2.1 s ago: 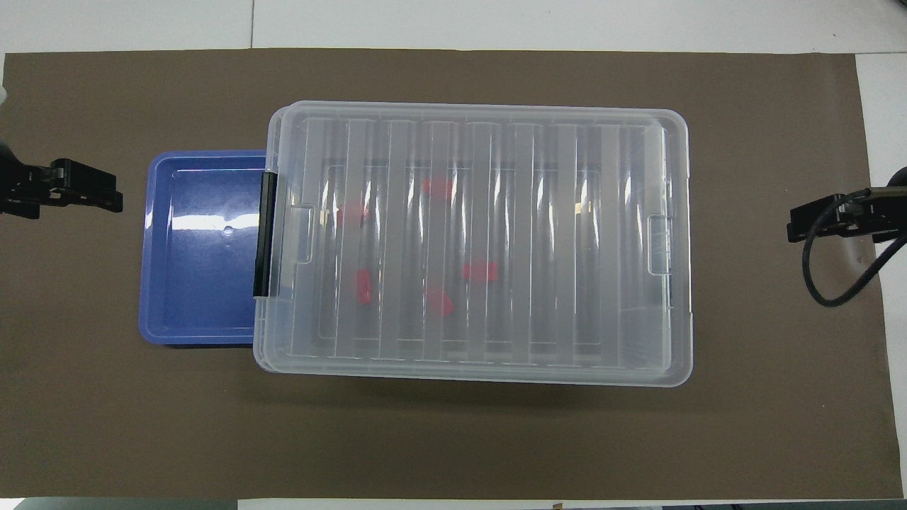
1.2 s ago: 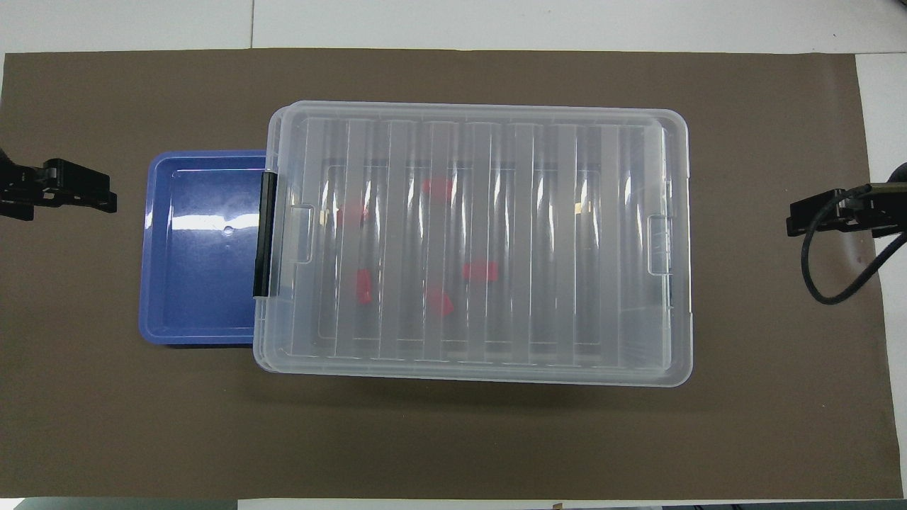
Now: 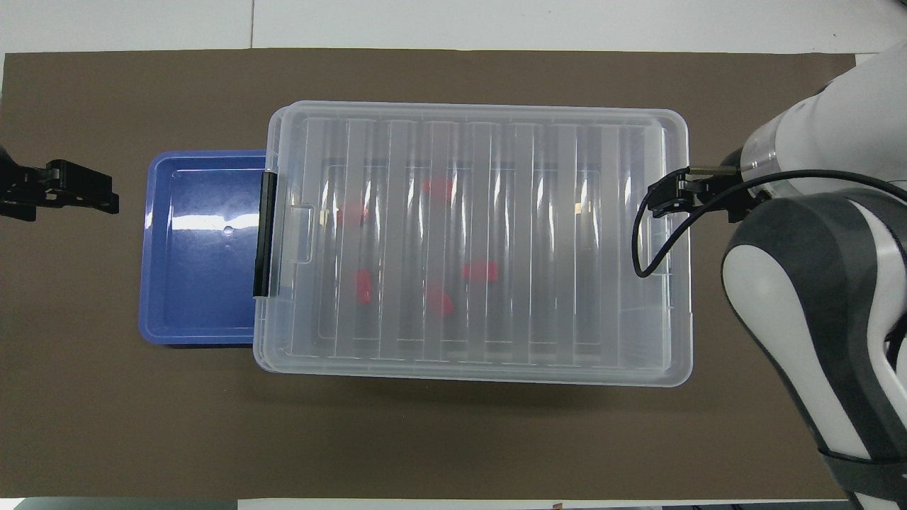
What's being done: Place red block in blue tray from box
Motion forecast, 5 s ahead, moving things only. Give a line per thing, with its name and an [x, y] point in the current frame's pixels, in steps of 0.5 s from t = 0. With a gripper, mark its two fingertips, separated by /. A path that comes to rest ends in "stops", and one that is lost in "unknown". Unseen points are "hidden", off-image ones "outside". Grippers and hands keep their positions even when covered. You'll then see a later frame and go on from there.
clear plastic box lid: [478, 242] [478, 242] [478, 242] [486, 242] [503, 241] [520, 242] [540, 242] [566, 244] [588, 245] [612, 247] [624, 248]
robot's left gripper: [106, 201]/[27, 209] [107, 203]/[29, 211] [108, 206]/[29, 213] [108, 206]/[30, 213] [111, 206]/[33, 214] [126, 201]/[49, 209] [185, 212]/[111, 219] [238, 225]/[168, 229] [293, 239]/[227, 245] [344, 246]/[283, 250] [368, 256]/[311, 260]
robot's right gripper: [726, 215]/[659, 212] [714, 230]/[651, 228] [725, 240]/[663, 238] [747, 240]/[685, 240] [765, 239]/[703, 240] [779, 238]/[717, 239] [809, 238]/[748, 240] [836, 239]/[774, 243] [856, 240]/[795, 245] [874, 241]/[814, 249] [885, 243]/[824, 252]

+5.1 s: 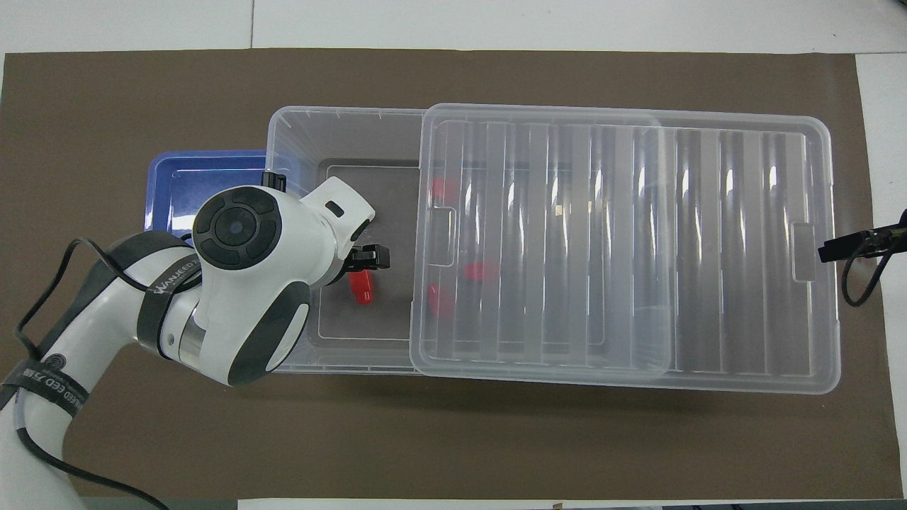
red block: [363, 286] [363, 286] [363, 286] hidden [361, 284] [351, 276] [314, 268] [247, 253] [178, 237] [201, 234] [219, 241]
robot's left gripper: [369, 257]/[313, 261] [375, 268]/[321, 272] [380, 280]/[330, 283] [379, 284]/[346, 286] [372, 283]/[354, 285] [355, 270]/[334, 273] [322, 265]/[299, 269] [242, 250]/[218, 253] [183, 233]/[161, 234] [215, 237]/[196, 237] [228, 235]/[198, 235]
robot's right gripper: [887, 244]/[826, 252] [894, 244]/[834, 253] [896, 243]/[836, 252] [897, 243]/[836, 252] [898, 227]/[833, 234] [865, 211]/[792, 215] [871, 232]/[797, 234] [867, 235]/[792, 237] [867, 236]/[791, 238] [864, 218]/[807, 220] [872, 230]/[871, 230]

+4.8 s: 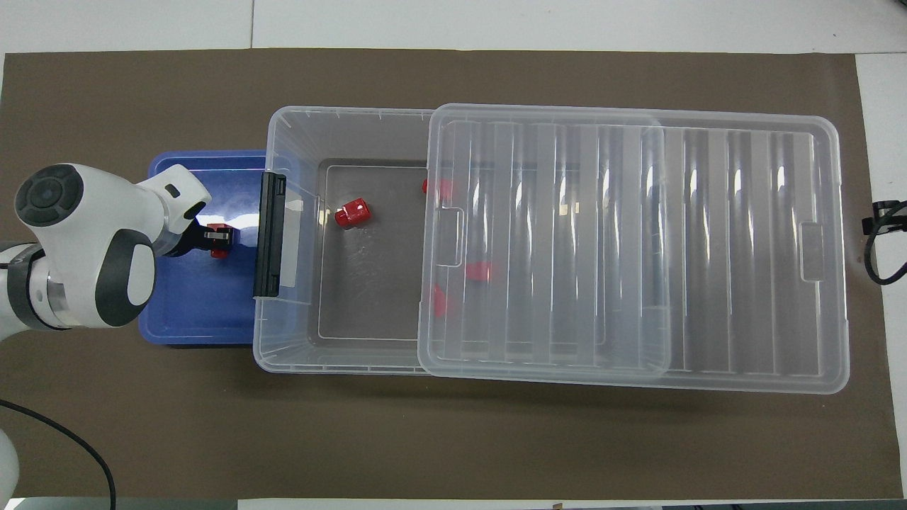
clear plastic box lid: [633, 248] [633, 248] [632, 248] [615, 246] [572, 243] [538, 241] [519, 240] [499, 239] [499, 239] [496, 239] [487, 239]
robot's left gripper: [224, 239]/[203, 239] [214, 215]/[159, 217] [152, 186]/[83, 191] [121, 187]/[45, 193] stops
robot's right gripper: [879, 224]/[867, 224] [866, 238]/[865, 238] [846, 245]/[845, 245] [825, 243]/[825, 243] [786, 239]/[785, 239] [752, 233]/[752, 233] [728, 230]/[727, 230] [707, 231]/[707, 231] [706, 230]/[706, 230] [706, 230]/[705, 230] [698, 228]/[697, 228]

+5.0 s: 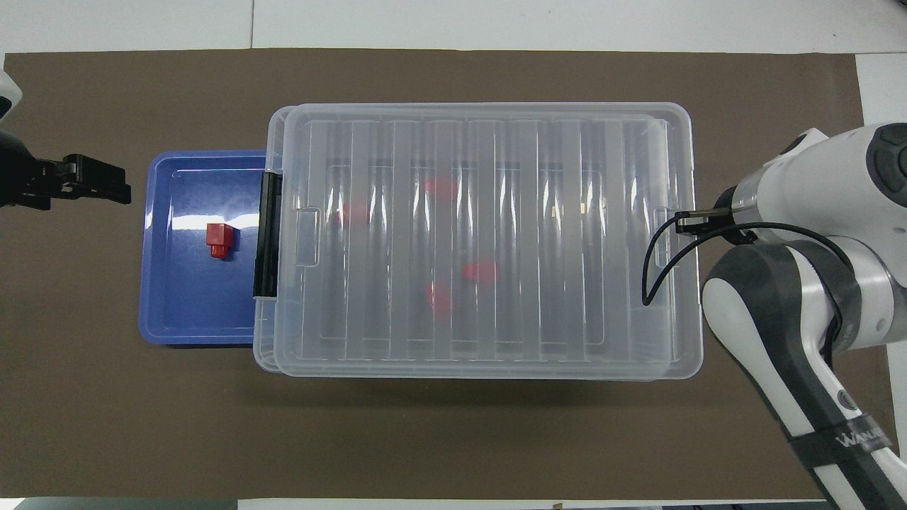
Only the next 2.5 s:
robot's right gripper: [698, 228]/[697, 228] [695, 229]/[695, 229] [719, 230]/[718, 230] [808, 239]/[803, 238] [862, 254]/[799, 247] [870, 241]/[792, 234]

